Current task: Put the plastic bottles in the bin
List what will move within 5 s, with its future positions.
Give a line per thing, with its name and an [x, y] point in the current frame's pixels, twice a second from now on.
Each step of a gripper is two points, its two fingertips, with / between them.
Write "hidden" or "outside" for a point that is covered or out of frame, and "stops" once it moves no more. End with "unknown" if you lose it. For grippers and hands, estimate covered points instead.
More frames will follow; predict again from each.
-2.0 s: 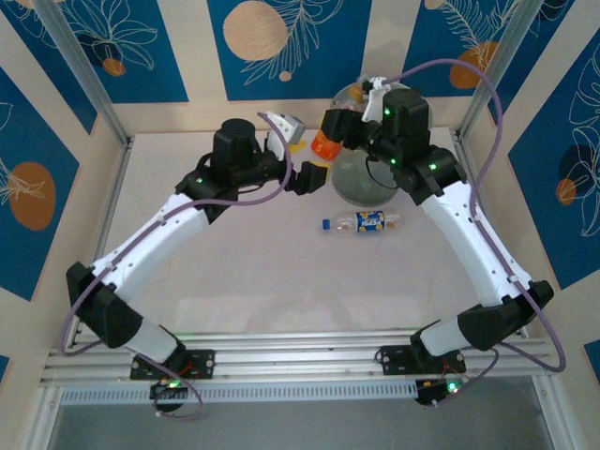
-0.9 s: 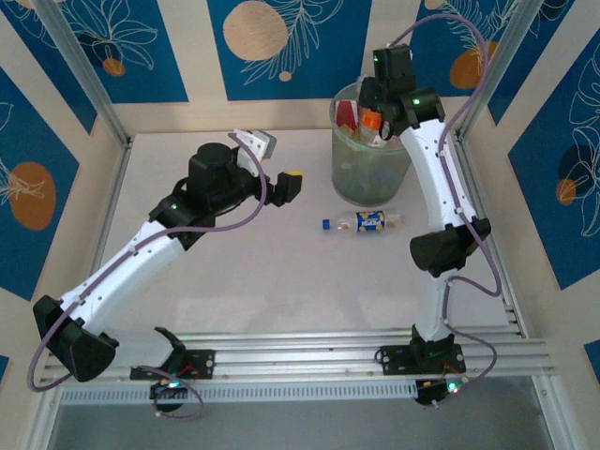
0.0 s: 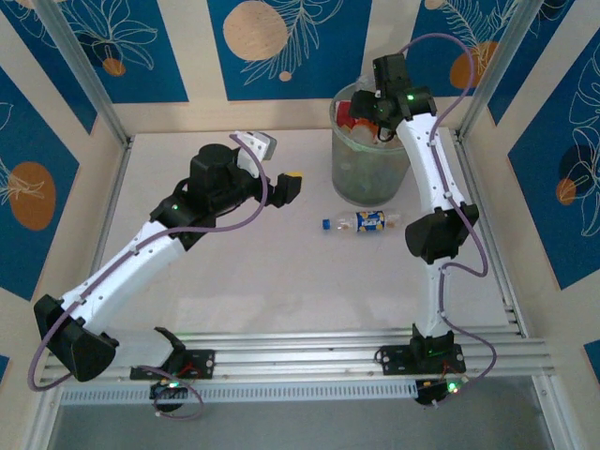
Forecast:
blue label bottle with blue cap: [364, 221] [364, 221] [364, 221] [364, 221] [364, 221] [364, 221] [363, 221] [350, 211] [343, 177] [362, 125] [386, 82]
robot's left gripper: [268, 156]/[300, 175] [269, 158]/[300, 176] [256, 168]/[290, 181] [204, 174]/[241, 170] [197, 174]/[234, 167] [194, 176]/[230, 169] [193, 177]/[229, 170] stops
robot's right gripper: [359, 109]/[388, 116] [360, 103]/[390, 110] [343, 155]/[382, 152] [336, 237]/[360, 210] [341, 237]/[354, 207] [340, 234]/[349, 204] [342, 235]/[350, 209] [338, 234]/[344, 216] [305, 192]/[316, 172] [313, 144]/[333, 124] [351, 73]/[376, 64]

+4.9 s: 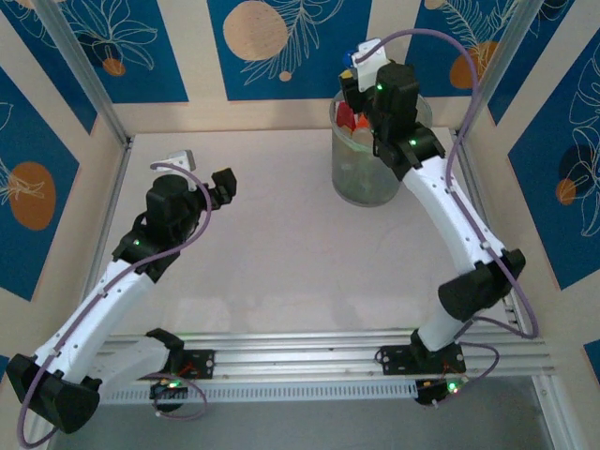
orange label bottle: [368, 125] [368, 125] [368, 125] [370, 127] [371, 128] [372, 128] [374, 127] [378, 128] [381, 130] stops
blue label bottle with blue cap: [384, 82] [396, 76] [402, 87] [397, 94] [391, 98] [392, 98] [398, 98] [398, 101] [399, 104] [402, 106] [404, 113]
robot's right gripper: [351, 72]/[376, 64] [370, 63]/[394, 59] [379, 74]/[401, 73] [373, 88]/[394, 85] [365, 94]/[386, 87] [365, 92]/[385, 85] [373, 87]/[394, 83] [373, 88]/[393, 84] [377, 95]/[397, 91] [381, 97]/[401, 96] [382, 104]/[410, 104]

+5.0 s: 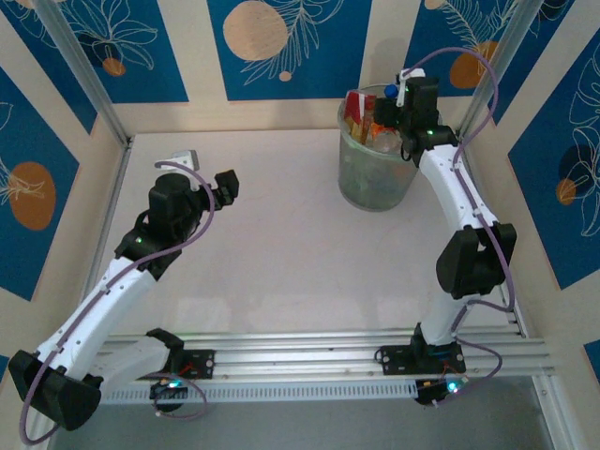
blue label bottle with blue cap: [404, 113] [402, 125] [400, 129] [399, 131] stops
robot's left gripper: [192, 178]/[227, 172] [192, 178]/[228, 172] [193, 178]/[229, 172] [194, 178]/[230, 172] [194, 178]/[230, 172] [195, 178]/[230, 172] [198, 179]/[233, 174] [201, 180]/[236, 175] [201, 179]/[236, 174] [167, 188]/[206, 182] [159, 227]/[198, 225]
robot's right gripper: [383, 104]/[410, 104] [376, 108]/[412, 106] [378, 112]/[404, 110] [372, 130]/[393, 129] [371, 117]/[401, 115] [375, 68]/[409, 72] [385, 70]/[408, 74] [379, 81]/[399, 83] [369, 84]/[399, 85] [381, 139]/[422, 142] [399, 221]/[437, 225]

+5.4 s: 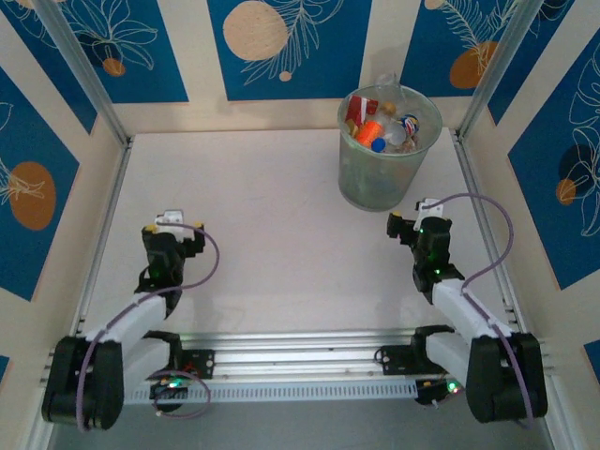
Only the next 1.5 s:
robot's left gripper: [157, 226]/[193, 224] [171, 221]/[204, 222] [183, 212]/[215, 215] [184, 213]/[215, 216]
robot's right gripper: [398, 214]/[432, 217] [389, 211]/[421, 212] [383, 211]/[413, 212] [381, 209]/[411, 209]

